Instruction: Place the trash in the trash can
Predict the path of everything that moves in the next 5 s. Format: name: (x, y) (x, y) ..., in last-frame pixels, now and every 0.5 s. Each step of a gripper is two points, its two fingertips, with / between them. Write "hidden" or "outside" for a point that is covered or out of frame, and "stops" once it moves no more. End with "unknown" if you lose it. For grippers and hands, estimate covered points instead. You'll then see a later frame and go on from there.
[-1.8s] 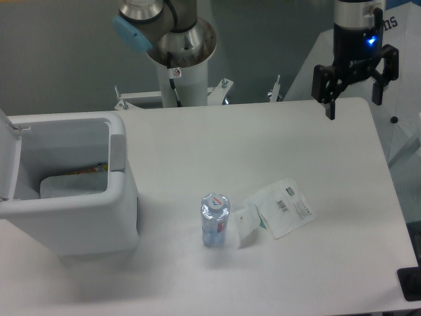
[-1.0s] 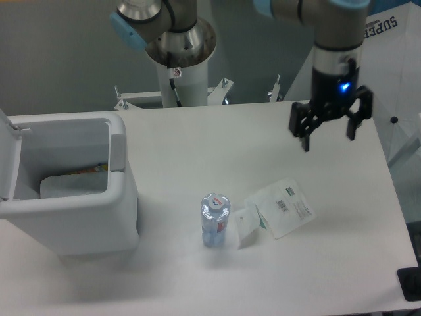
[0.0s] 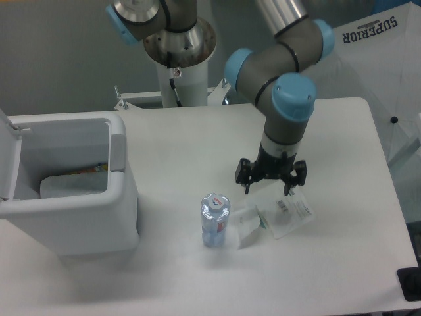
white plastic wrapper: (275, 211) (275, 211) (275, 211) (275, 211) (275, 211) (277, 209) (301, 196) (332, 180) (335, 163) (242, 146) (149, 129)
gripper: (284, 192)/(248, 191) (281, 209)/(245, 206) (280, 218)/(244, 215) (276, 221)/(243, 218) (265, 223)/(246, 221) (254, 220)/(254, 220) (279, 208)/(279, 208) (342, 187)/(341, 188) (366, 153)/(365, 153) (263, 101)/(262, 101) (144, 112)/(143, 112)

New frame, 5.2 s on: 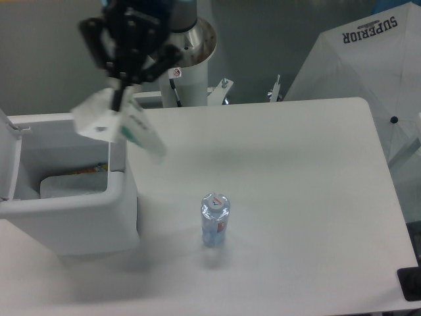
white plastic wrapper: (118, 123) (85, 131) (52, 138) (54, 156) (65, 172) (66, 169) (66, 162) (70, 175) (66, 180) stops
gripper: (115, 111)/(115, 111) (28, 101)/(28, 101) (15, 121)/(15, 121) (32, 157)/(32, 157) (54, 180)/(54, 180) (66, 173)/(65, 173) (56, 167)/(49, 166) (44, 169)/(32, 167) (62, 159)/(14, 149) (173, 141)/(120, 147) (305, 118)/(265, 133)

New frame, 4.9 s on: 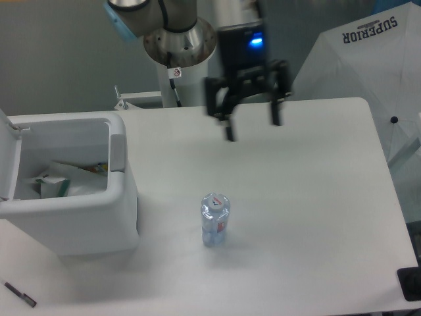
gripper: (284, 123)/(243, 137) (319, 133)/(280, 148) (309, 158)/(271, 171) (280, 174)/(240, 183) (268, 189)/(226, 195) (249, 197)/(206, 200) (242, 200)/(199, 202) (240, 201)/(198, 203) (237, 204)/(198, 206) (234, 205)/(199, 207) (231, 206)/(200, 207)

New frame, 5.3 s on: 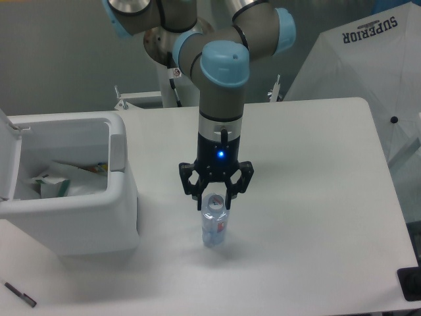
clear plastic bottle: (214, 220) (211, 222) (209, 223) (220, 225) (239, 226) (252, 223) (233, 194) (165, 151) (94, 122) (66, 117) (60, 122)
gripper: (227, 207)/(199, 208) (223, 208)/(203, 208) (222, 208)/(205, 209) (227, 209)/(210, 210) (258, 202)/(241, 205) (272, 189)/(254, 193) (252, 137)/(230, 140) (180, 77)/(155, 75) (103, 46)/(77, 39) (75, 58)/(51, 51) (73, 72)/(51, 65)

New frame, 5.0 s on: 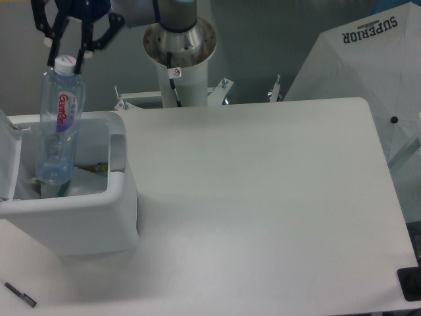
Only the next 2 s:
clear plastic bottle: (60, 122) (64, 137) (66, 152) (79, 166) (73, 167)
gripper: (73, 72)/(51, 65) (84, 101)/(61, 94) (81, 117)/(57, 110) (82, 130)/(46, 118) (134, 122)/(78, 113)

